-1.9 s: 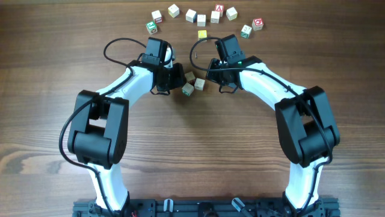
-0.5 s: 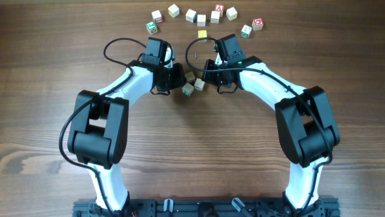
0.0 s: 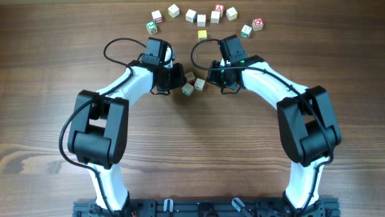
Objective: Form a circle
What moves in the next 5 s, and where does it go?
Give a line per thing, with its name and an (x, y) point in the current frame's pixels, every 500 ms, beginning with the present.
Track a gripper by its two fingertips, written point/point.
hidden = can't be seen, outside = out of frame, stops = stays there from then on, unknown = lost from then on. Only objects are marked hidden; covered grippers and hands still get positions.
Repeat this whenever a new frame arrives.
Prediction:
robot's left gripper: (185, 80)/(185, 80) (185, 80)/(185, 80) (185, 80)/(185, 80) (176, 78)/(176, 78) (106, 52)/(106, 52) (63, 113)/(85, 103) (68, 139)/(103, 122) (69, 145)/(104, 128) stops
robot's right gripper: (212, 79)/(212, 79) (205, 81)/(205, 81) (208, 82)/(208, 82) (212, 82)/(212, 82) (287, 69)/(287, 69) (340, 103)/(354, 110) (331, 103)/(367, 121) (342, 103)/(378, 125) (332, 98)/(360, 111) (311, 101)/(338, 108) (296, 107)/(323, 114)

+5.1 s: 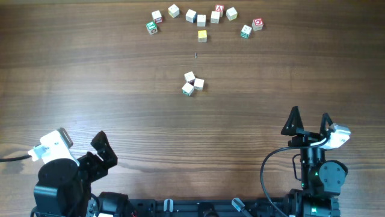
robot's left gripper: (69, 146)/(104, 129) (69, 146)/(104, 129) (77, 132)/(105, 115) (84, 113)/(117, 108) (98, 115)/(130, 113) stops
robot's right gripper: (295, 107)/(323, 114) (295, 107)/(324, 114) (295, 107)/(323, 114) (295, 107)/(323, 114) (295, 107)/(323, 114) (295, 107)/(323, 114) (292, 108)/(321, 113) (275, 112)/(307, 111) (273, 112)/(306, 110) (276, 112)/(311, 108) (276, 112)/(311, 108)

